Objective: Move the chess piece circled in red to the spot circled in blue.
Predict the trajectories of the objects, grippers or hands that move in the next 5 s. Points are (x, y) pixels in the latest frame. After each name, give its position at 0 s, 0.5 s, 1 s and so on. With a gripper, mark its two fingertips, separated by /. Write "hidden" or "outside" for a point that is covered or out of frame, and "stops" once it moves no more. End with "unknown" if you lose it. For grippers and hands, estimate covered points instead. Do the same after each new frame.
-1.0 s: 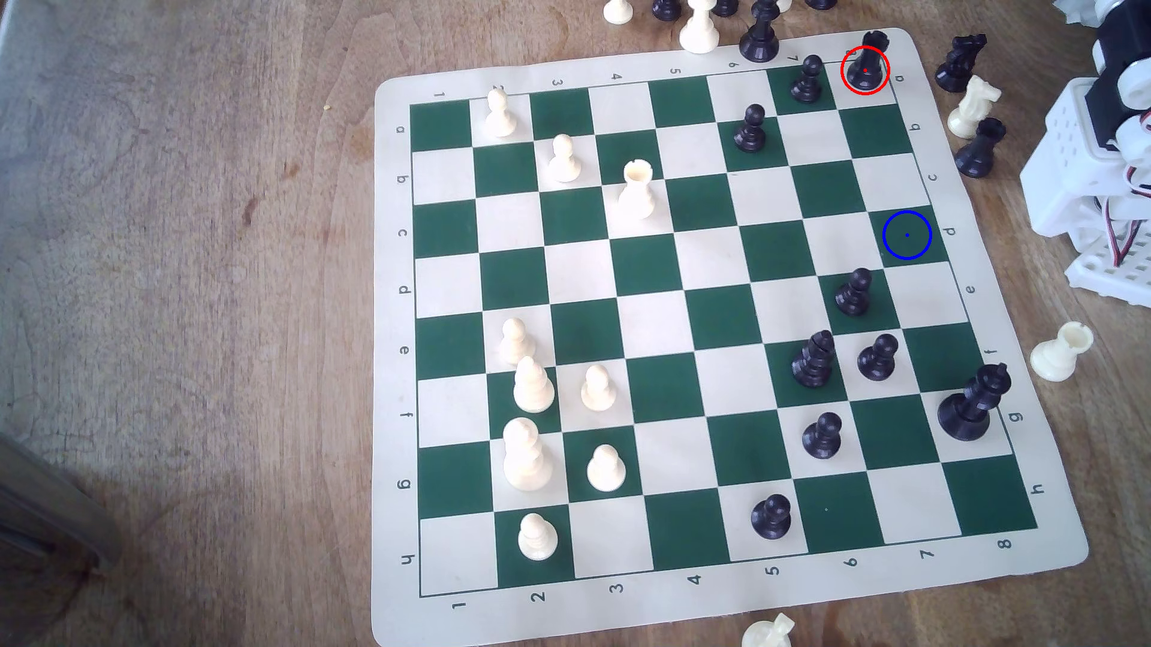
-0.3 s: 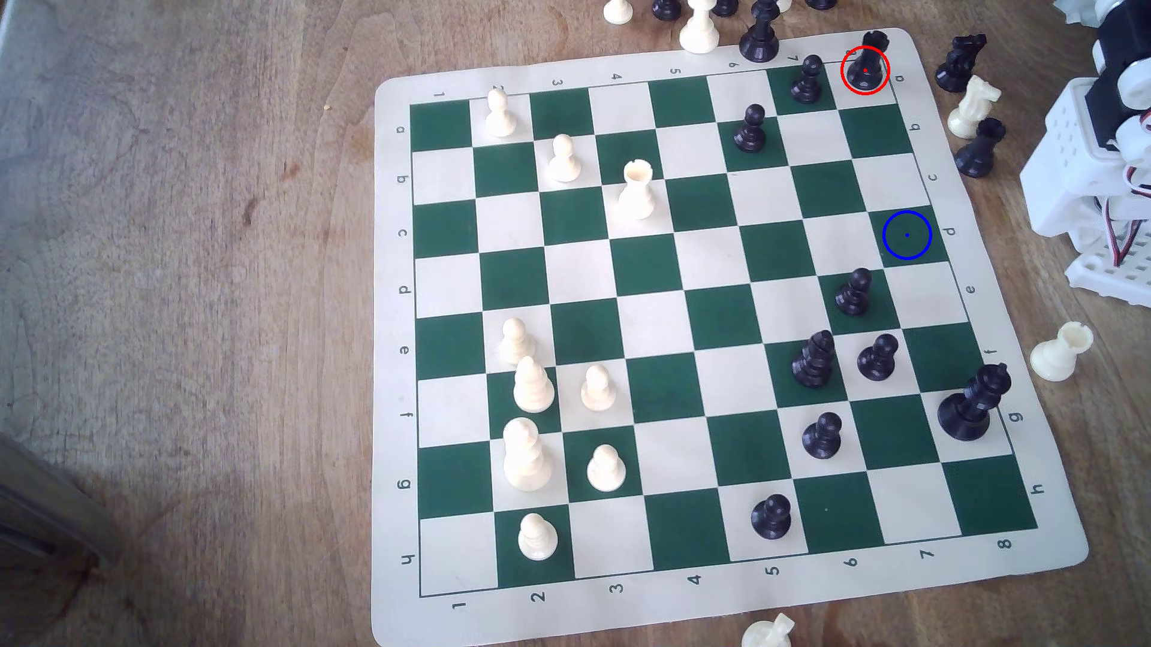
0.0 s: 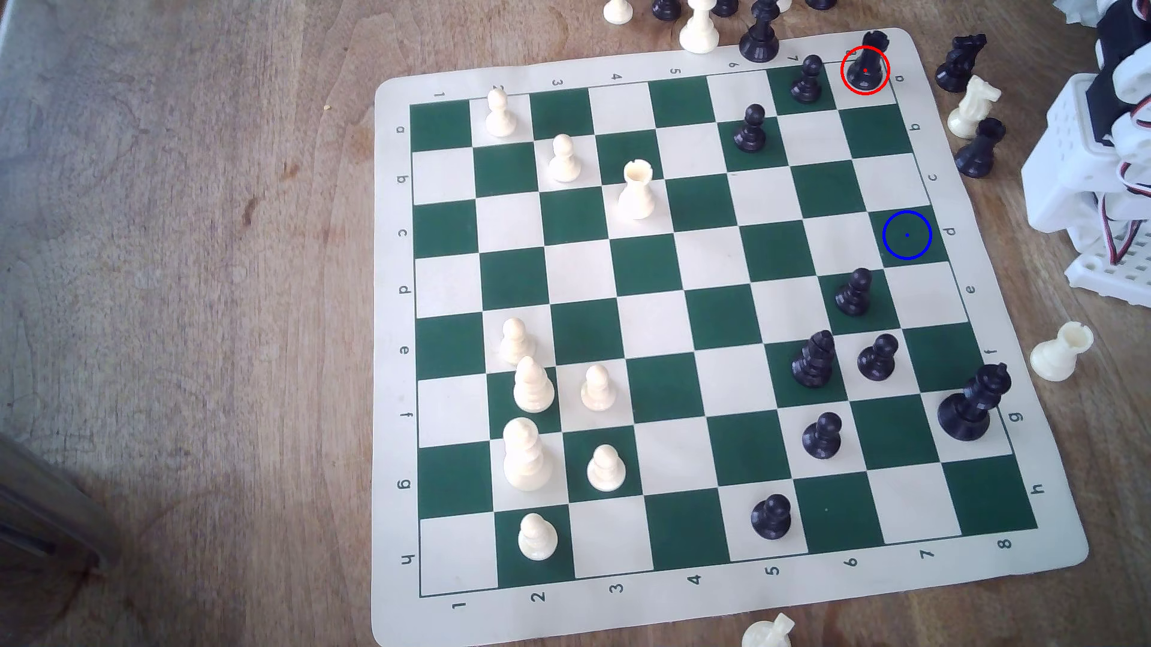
black rook: (869, 63) (869, 63) (869, 63) (869, 63) (869, 63) (869, 62) (870, 59) (873, 65) (873, 69) (871, 68) (885, 92)
gripper: outside outside (855, 4)/outside (877, 29)/(894, 9) (869, 50)/(887, 29) (855, 53)/(872, 33) (854, 55)/(869, 38) (851, 50)/(851, 49) (845, 48)/(870, 23) (860, 73)/(876, 54) (865, 76)/(870, 70)

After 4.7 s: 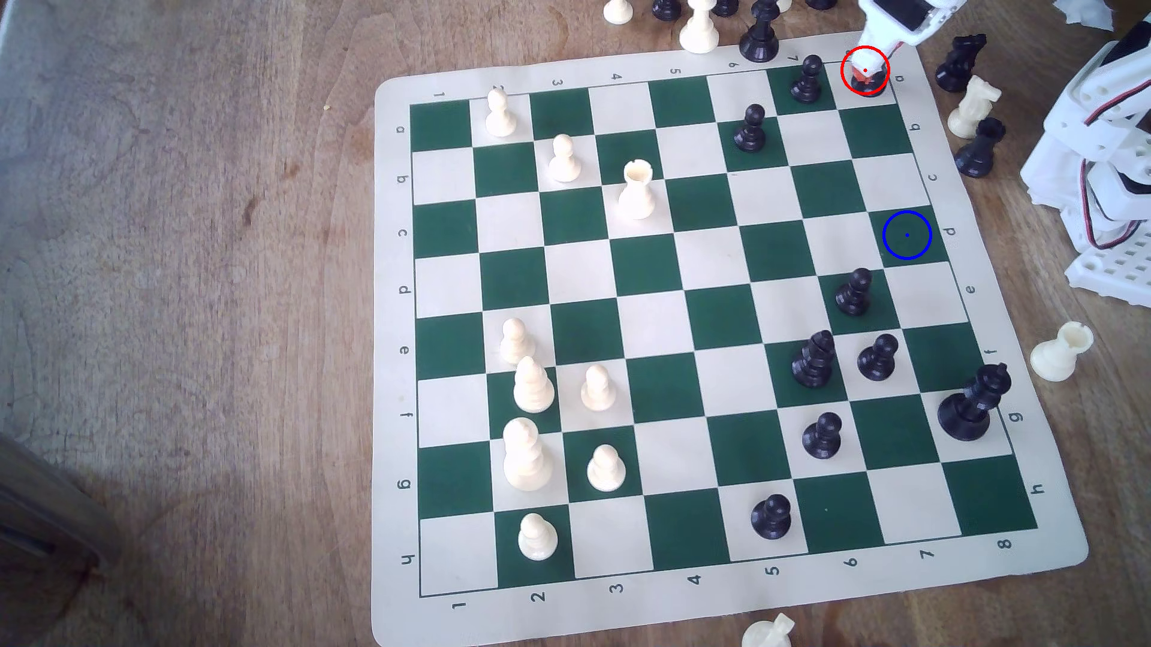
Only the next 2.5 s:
black rook: (870, 68) (894, 108) (917, 148) (928, 182) (918, 207) (910, 226)
gripper: (862, 70)/(875, 54) (869, 77)/(874, 70) (910, 108)/(914, 99) (923, 213)/(923, 203) (917, 253)/(917, 243) (917, 244)/(917, 235)

